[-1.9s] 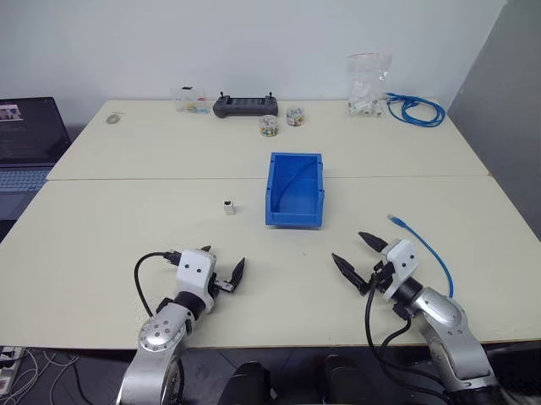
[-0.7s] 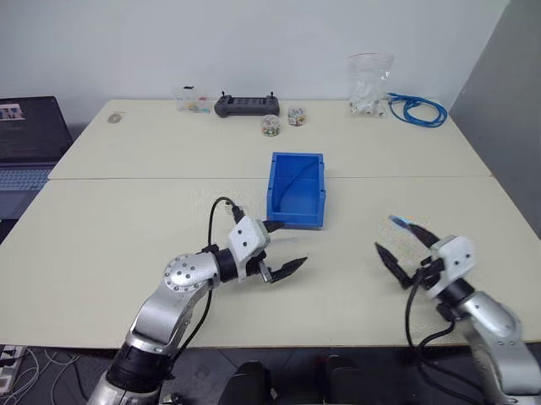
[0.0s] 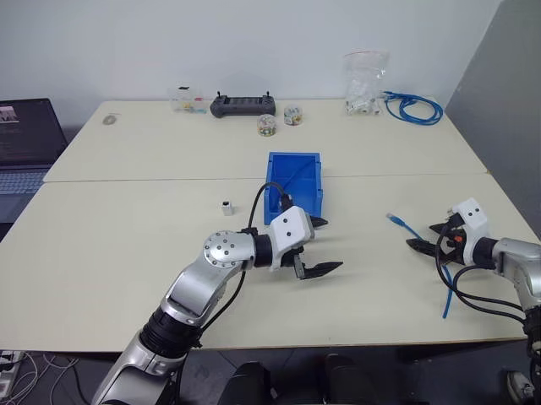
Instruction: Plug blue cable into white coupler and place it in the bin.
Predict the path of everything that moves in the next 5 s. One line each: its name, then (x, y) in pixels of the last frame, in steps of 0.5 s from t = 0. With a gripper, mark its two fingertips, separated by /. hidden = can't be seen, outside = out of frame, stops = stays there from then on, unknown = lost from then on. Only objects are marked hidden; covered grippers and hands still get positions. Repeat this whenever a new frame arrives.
short blue network cable: (432, 254) (431, 255) (428, 257) (349, 265) (329, 267) (329, 267) (327, 268) (351, 244) (382, 214) (402, 210) (406, 208)
left gripper: (329, 222)/(343, 262) (328, 225)/(342, 266) (291, 244)/(304, 282) (238, 257)/(252, 292) (235, 250)/(247, 284) (261, 241)/(269, 276) (269, 255)/(272, 272) (284, 251)/(286, 260) (302, 240)/(304, 246) (307, 245)/(306, 252) (308, 249)/(309, 255)
right gripper: (429, 227)/(406, 240) (417, 230)/(409, 236) (397, 238)/(395, 242) (315, 253)/(314, 256) (299, 248)/(298, 273) (313, 265)/(310, 298) (318, 266)/(313, 299) (321, 259)/(314, 289) (323, 251)/(314, 279) (314, 235)/(305, 258) (306, 239)/(301, 249)

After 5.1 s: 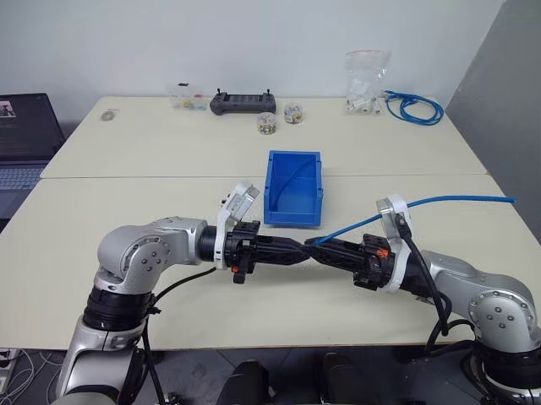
short blue network cable: (406, 208) (405, 208) (398, 210) (404, 205) (403, 205) (401, 205) (397, 206) (399, 209) (398, 215) (376, 217) (342, 215)
white coupler: (229, 207) (229, 207) (229, 207) (229, 207) hidden hidden hidden hidden (265, 256) (283, 266) (284, 267)
left gripper: (308, 249)/(309, 255) (309, 251)/(311, 261) (294, 256)/(297, 287) (249, 226)/(277, 240) (222, 216)/(258, 222) (213, 211)/(252, 212) (216, 208)/(246, 207) (236, 223)/(248, 227) (265, 254)/(274, 265) (285, 263)/(290, 278) (286, 264)/(291, 278)
right gripper: (304, 241)/(300, 248) (304, 246)/(302, 251) (303, 244)/(302, 250) (316, 230)/(314, 235) (316, 230)/(315, 234) (314, 230)/(313, 234) (313, 231)/(311, 236) (315, 234)/(312, 239) (314, 240)/(312, 247) (302, 247)/(300, 254) (285, 249)/(283, 257)

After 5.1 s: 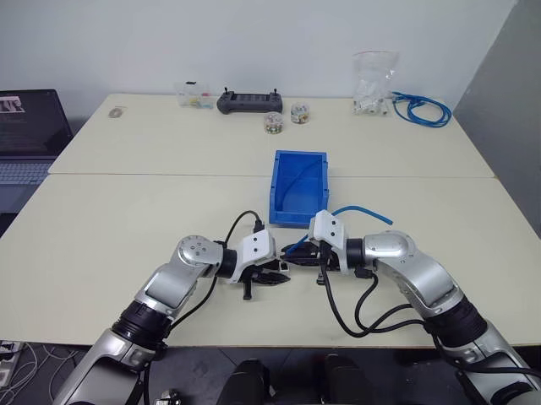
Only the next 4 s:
short blue network cable: (336, 215) (331, 215) (327, 216) (318, 216) (311, 220) (324, 208) (379, 154) (334, 150) (318, 153)
white coupler: (284, 267) (283, 268) (282, 269) (280, 270) (278, 274) (280, 263) (291, 209) (297, 197) (286, 193)
left gripper: (286, 264)/(291, 278) (285, 264)/(290, 279) (284, 265)/(289, 279) (282, 267)/(287, 281) (280, 270)/(285, 284) (275, 263)/(281, 280) (249, 230)/(260, 259) (265, 216)/(276, 246) (245, 195)/(261, 220)
right gripper: (281, 250)/(280, 257) (281, 253)/(279, 260) (279, 256)/(278, 264) (277, 260)/(277, 268) (275, 264)/(275, 273) (279, 252)/(279, 261) (298, 192)/(296, 198) (314, 169)/(303, 181) (346, 176)/(335, 204)

